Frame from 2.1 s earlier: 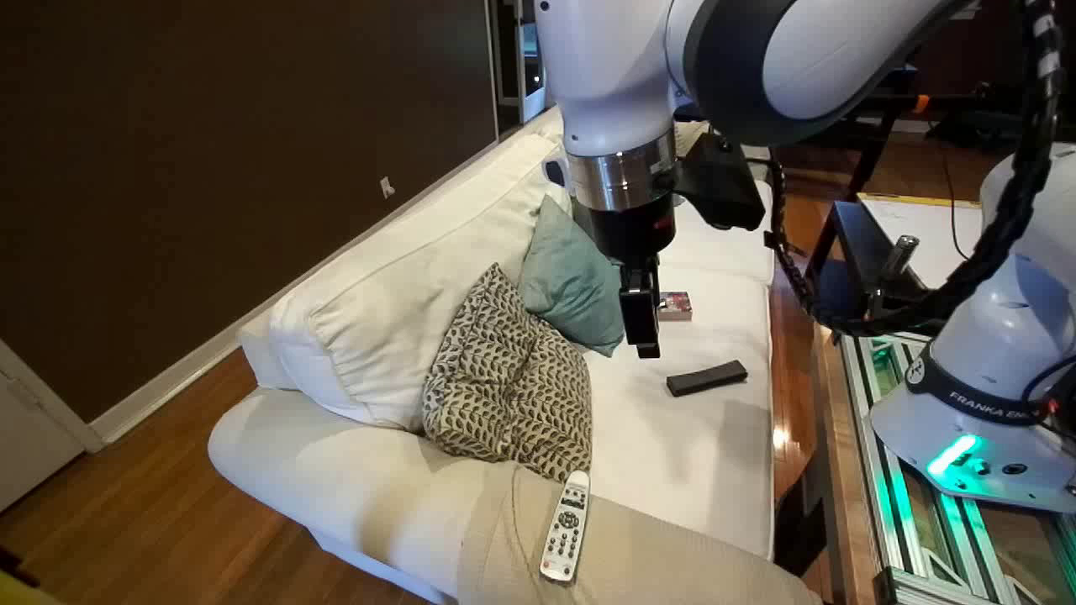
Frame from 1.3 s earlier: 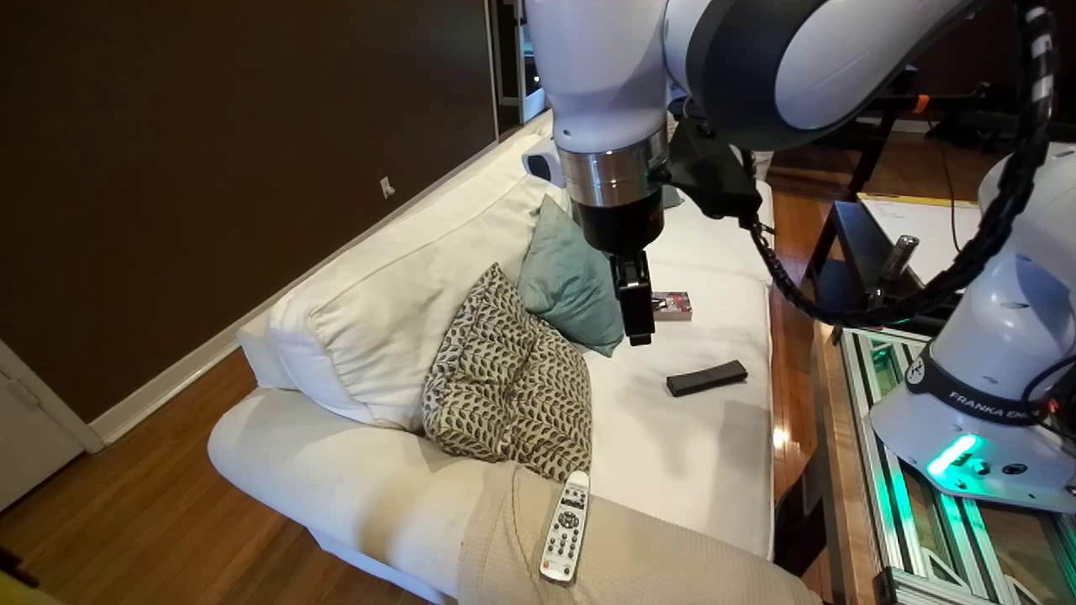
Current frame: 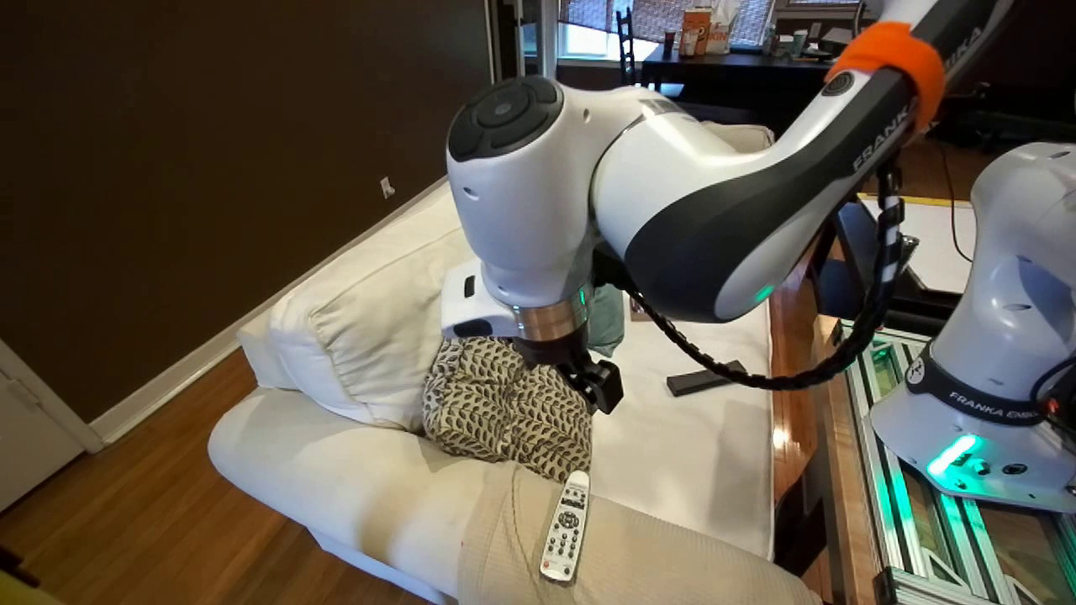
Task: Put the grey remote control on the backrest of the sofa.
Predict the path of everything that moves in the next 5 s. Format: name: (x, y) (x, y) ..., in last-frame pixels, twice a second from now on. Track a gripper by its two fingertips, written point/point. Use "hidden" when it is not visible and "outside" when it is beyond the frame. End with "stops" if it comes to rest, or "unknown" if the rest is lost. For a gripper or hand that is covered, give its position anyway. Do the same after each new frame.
grey remote control: (567, 528) (567, 528) (567, 528) (567, 528) (567, 528) (567, 528) (567, 528) (565, 526) (558, 517) (559, 497) (561, 467)
gripper: (535, 364)/(591, 403) (533, 368)/(589, 407) (514, 402)/(572, 437) (514, 440)/(572, 471) (534, 485)/(592, 514) (542, 510)/(601, 536) (544, 516)/(602, 539) (534, 514)/(587, 539) (537, 526)/(568, 541) (538, 515)/(566, 534) (536, 468)/(563, 488)

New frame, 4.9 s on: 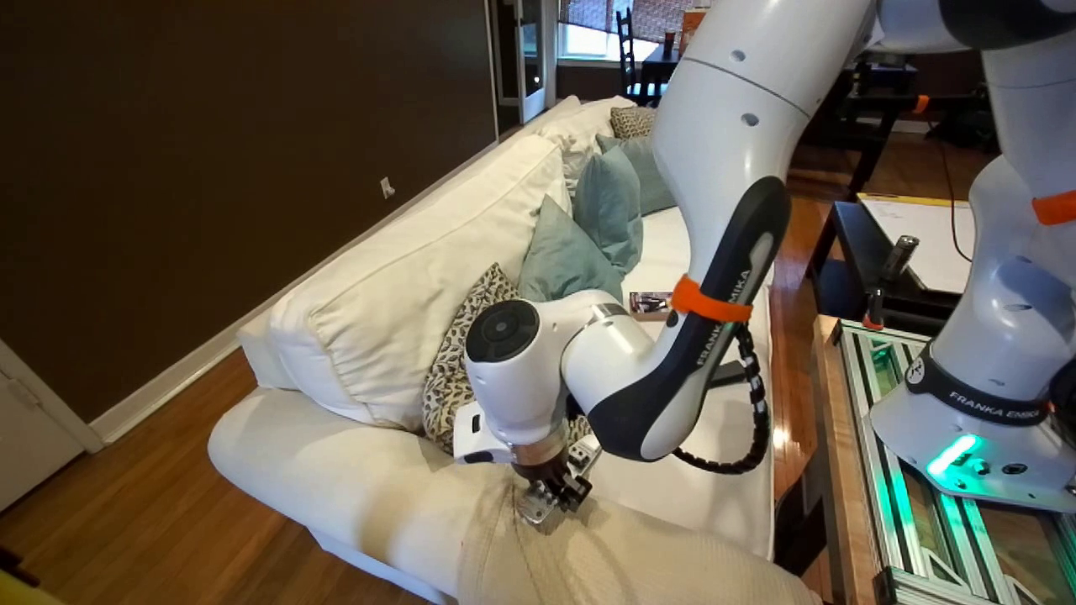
grey remote control: (560, 482) (564, 427) (567, 378) (565, 347) (561, 330) (550, 294) (541, 245) (538, 213) (533, 209) (510, 192) (486, 175)
gripper: (537, 482)/(564, 502) (536, 429)/(562, 450) (541, 368)/(560, 391) (545, 353)/(562, 376) (544, 349)/(561, 371) (527, 291)/(539, 312) (523, 242)/(530, 262) (519, 207)/(524, 226) (519, 209)/(524, 228) (501, 180)/(509, 200) (472, 172)/(484, 191)

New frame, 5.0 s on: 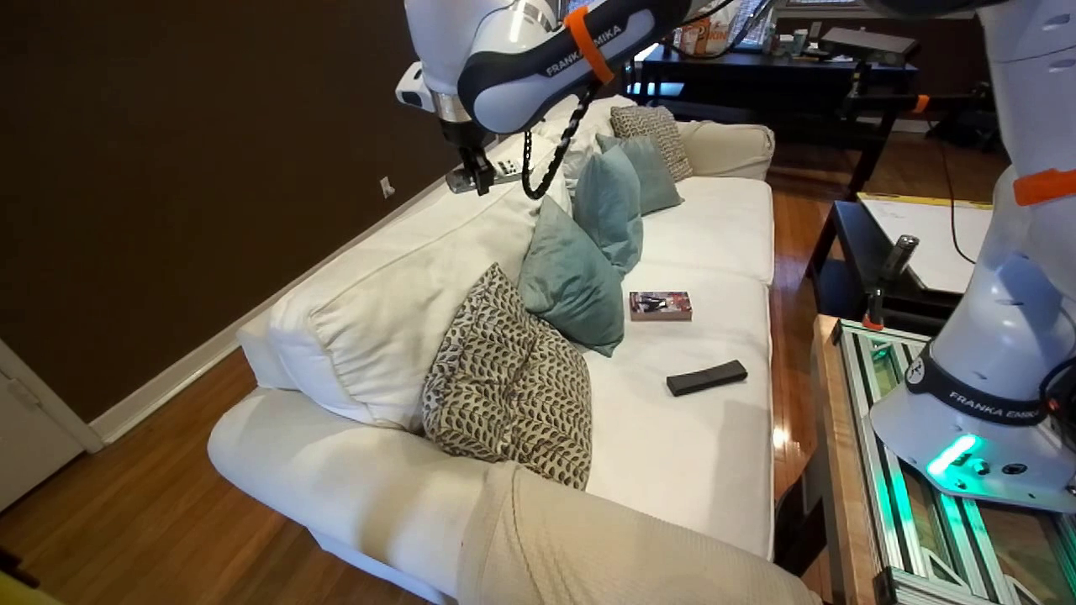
grey remote control: (486, 175) (473, 177) (461, 180) (447, 188) (424, 202) (408, 219) (407, 228) (407, 236) stops
gripper: (472, 172)/(484, 191) (456, 173)/(468, 191) (453, 174)/(465, 192) (432, 188)/(447, 204) (409, 203)/(426, 219) (393, 220)/(413, 234) (390, 234)/(410, 247) (390, 240)/(411, 253) (392, 236)/(418, 255) (385, 219)/(418, 245) (389, 189)/(420, 216)

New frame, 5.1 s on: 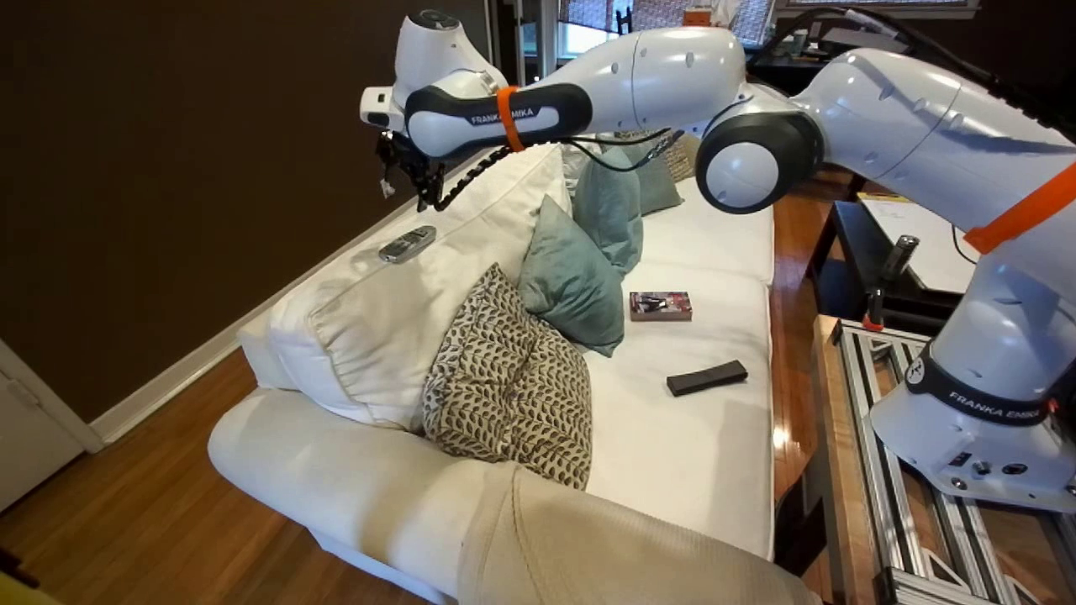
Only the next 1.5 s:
gripper: (392, 180)/(422, 208) (410, 158)/(434, 187) (420, 155)/(438, 184) (428, 155)/(440, 184)

